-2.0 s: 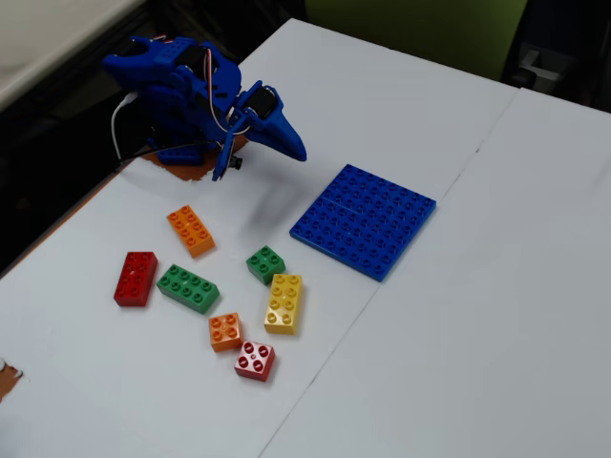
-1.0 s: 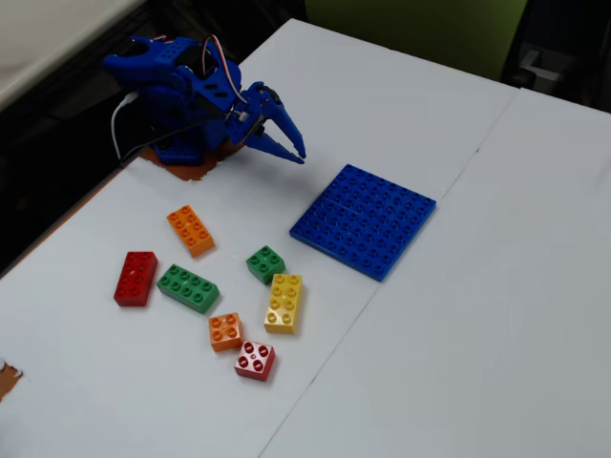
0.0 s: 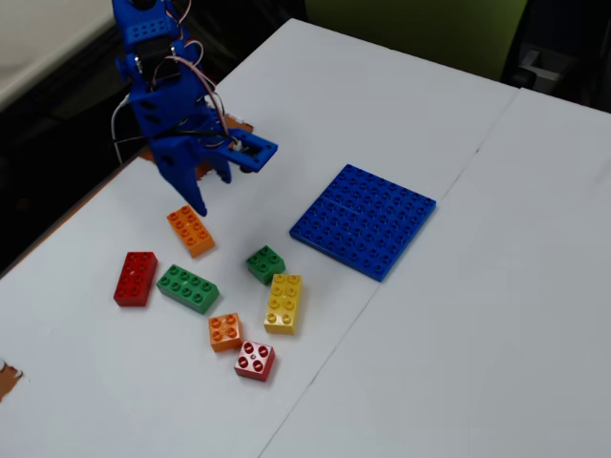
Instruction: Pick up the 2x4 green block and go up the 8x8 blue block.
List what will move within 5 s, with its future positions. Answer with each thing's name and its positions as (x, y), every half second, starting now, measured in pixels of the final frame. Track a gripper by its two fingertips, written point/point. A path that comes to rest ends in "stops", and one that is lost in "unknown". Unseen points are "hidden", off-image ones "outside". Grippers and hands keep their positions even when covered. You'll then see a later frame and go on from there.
green 2x4 block: (188, 289) (188, 289) (188, 289) (188, 289) (184, 295) (210, 247) (243, 186) (332, 130) (362, 155) (360, 175) (356, 180)
gripper: (210, 215)/(235, 189) (186, 268)/(219, 237) (162, 294)/(196, 264) (171, 308)/(206, 279) (178, 314)/(202, 294) (181, 282)/(200, 267) (237, 197)/(257, 184) (325, 144)/(345, 128) (361, 165)/(376, 149) (361, 190)/(375, 174) (355, 192)/(369, 176)

